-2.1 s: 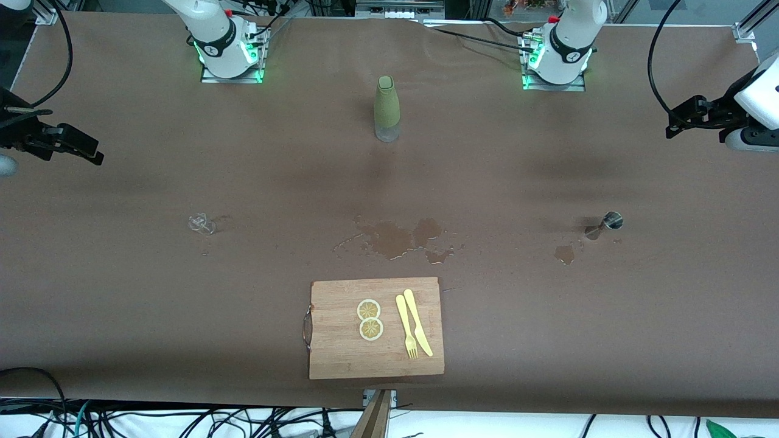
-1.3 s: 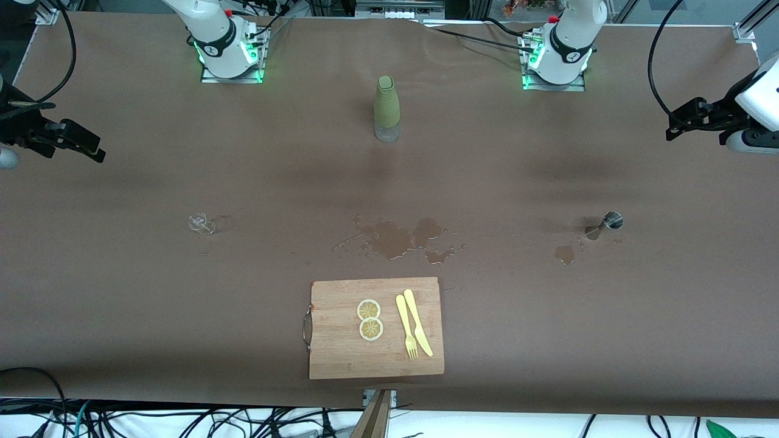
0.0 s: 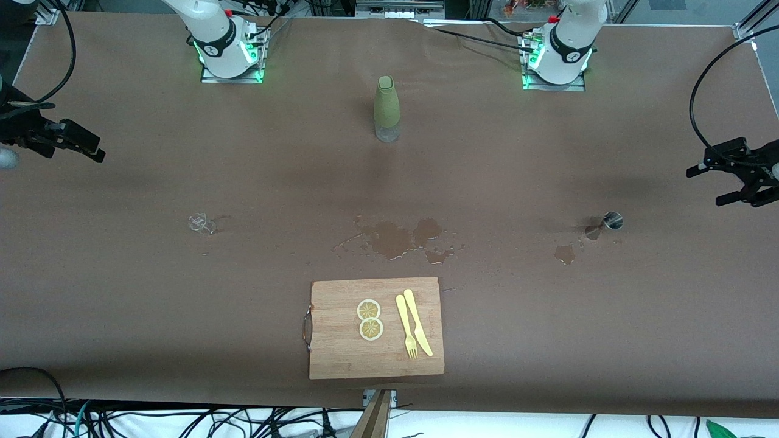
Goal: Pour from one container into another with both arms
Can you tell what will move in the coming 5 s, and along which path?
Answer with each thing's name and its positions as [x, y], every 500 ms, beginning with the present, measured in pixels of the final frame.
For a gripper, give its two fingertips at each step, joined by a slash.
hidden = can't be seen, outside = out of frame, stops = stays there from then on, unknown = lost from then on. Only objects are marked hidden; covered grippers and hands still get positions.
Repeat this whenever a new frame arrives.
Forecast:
robot's left gripper: [687, 176]/[714, 201] [674, 186]/[690, 218] [660, 194]/[673, 228] [649, 200]/[661, 234] [641, 206]/[654, 238] [625, 210]/[638, 241] [603, 210]/[613, 240] [590, 215]/[601, 245] [583, 219]/[593, 246] [584, 230]/[588, 240] [584, 235]/[585, 238]
robot's right gripper: [53, 154]/[100, 158] [53, 154]/[100, 158] [53, 154]/[100, 158] [53, 154]/[100, 158] [58, 159]/[105, 157] [92, 192]/[124, 166] [134, 216]/[146, 184] [164, 234]/[168, 200] [184, 242]/[185, 210] [196, 240]/[196, 209] [203, 240]/[202, 209]

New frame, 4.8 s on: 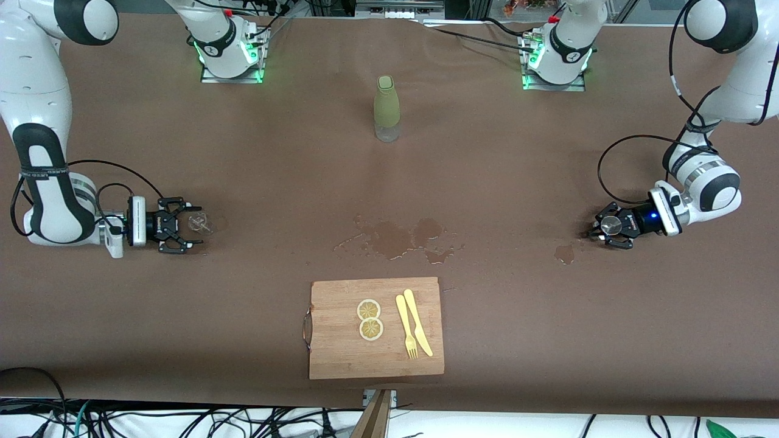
small clear glass: [201, 223] [201, 223] [203, 226] [234, 228] [261, 231] [298, 238] [345, 237] [377, 231] [390, 228] [402, 226] [408, 227]
metal jigger: [607, 226] [587, 233] [551, 238] [504, 242] [472, 248] [436, 245] [422, 243] [411, 246] [408, 245] stops
robot's left gripper: [586, 235]/[587, 238] [563, 241]/[564, 244] [528, 246]/[529, 249] [481, 248]/[481, 252] [450, 256]/[450, 259] [417, 251]/[417, 254] [404, 250]/[404, 253] [396, 253]/[396, 256] [389, 253]/[389, 255] stops
robot's right gripper: [202, 240]/[200, 209] [209, 237]/[207, 212] [214, 234]/[213, 218] [243, 231]/[241, 215] [269, 232]/[268, 217] [305, 239]/[309, 226] [349, 233]/[358, 223] [381, 226]/[392, 219] [393, 224]/[405, 219] [406, 216]/[419, 214] [408, 217]/[421, 216]

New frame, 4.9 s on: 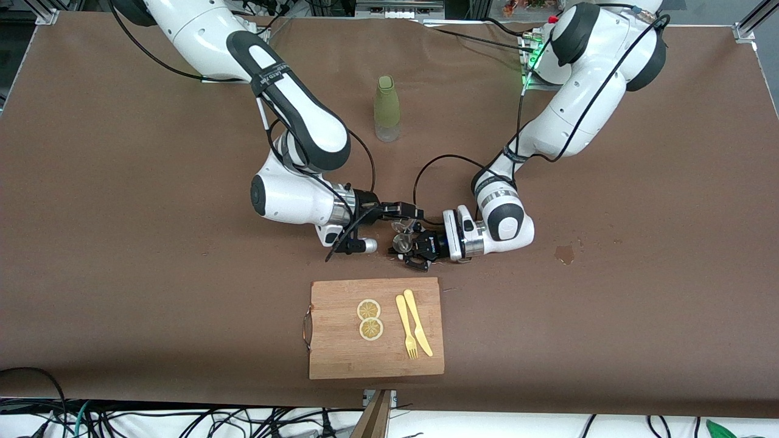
small clear glass: [408, 226] [408, 229] [409, 230] [410, 229] [412, 228] [412, 227] [413, 227] [403, 233] [376, 239] [328, 242] [275, 245]
metal jigger: [403, 245] [403, 245] [403, 245] [403, 246] [403, 247] [403, 247] [403, 247] [404, 248] [412, 256] [436, 267] [500, 271]
robot's left gripper: [387, 253]/[387, 255] [387, 254]/[388, 257] [386, 254]/[387, 257] [386, 254]/[387, 257] [386, 255]/[387, 258] [387, 255]/[387, 258] [387, 255]/[387, 258] [387, 256]/[388, 259] [393, 262]/[394, 265] [416, 278]/[417, 281] [475, 279]/[475, 283]
robot's right gripper: [408, 217]/[421, 215] [409, 219]/[422, 219] [414, 221]/[426, 223] [416, 221]/[428, 223] [418, 221]/[428, 224] [417, 223]/[427, 227] [418, 224]/[427, 228] [407, 230]/[419, 232] [381, 234]/[397, 229] [323, 240]/[338, 231] [268, 249]/[279, 235]

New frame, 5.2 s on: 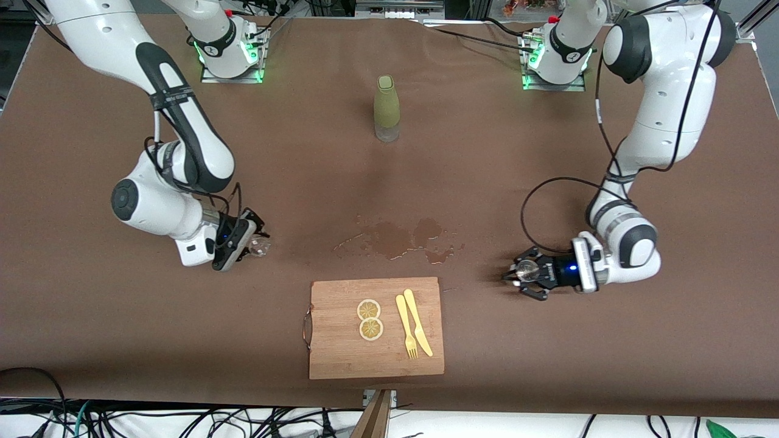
small clear glass: [259, 246] [221, 246] [211, 243] [212, 239] stops
metal jigger: [525, 271] [578, 258] [617, 245] [622, 237] [618, 231] stops
robot's left gripper: [500, 277]/[501, 280] [554, 260]/[554, 264] [593, 247]/[594, 250] [595, 239]/[595, 242] [593, 235]/[594, 238] [590, 234]/[590, 237] [589, 234]/[590, 238] [589, 226]/[592, 245] [596, 220]/[601, 252] [631, 209]/[637, 242] [678, 207]/[687, 242]
robot's right gripper: [255, 252]/[264, 237] [213, 257]/[220, 240] [215, 256]/[219, 240] [218, 251]/[221, 235] [214, 255]/[220, 225] [195, 252]/[202, 221] [164, 245]/[172, 213] [142, 230]/[161, 199] [151, 215]/[181, 193] [151, 195]/[191, 184] [108, 164]/[153, 164]

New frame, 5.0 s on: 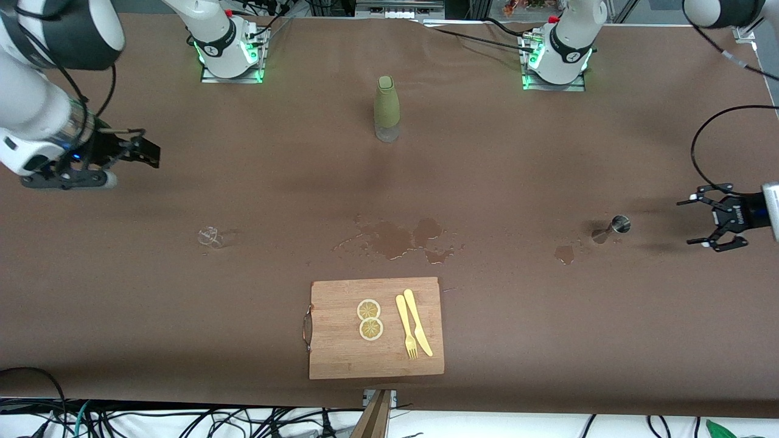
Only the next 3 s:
robot's left gripper: [677, 207]/[686, 242] [696, 197]/[714, 231] [677, 185]/[704, 208] [677, 157]/[719, 167] [682, 144]/[728, 145] [674, 128]/[721, 130] [669, 127]/[715, 129]
robot's right gripper: [109, 165]/[154, 164] [53, 129]/[102, 134] [50, 124]/[99, 129] [51, 130]/[100, 135] stops

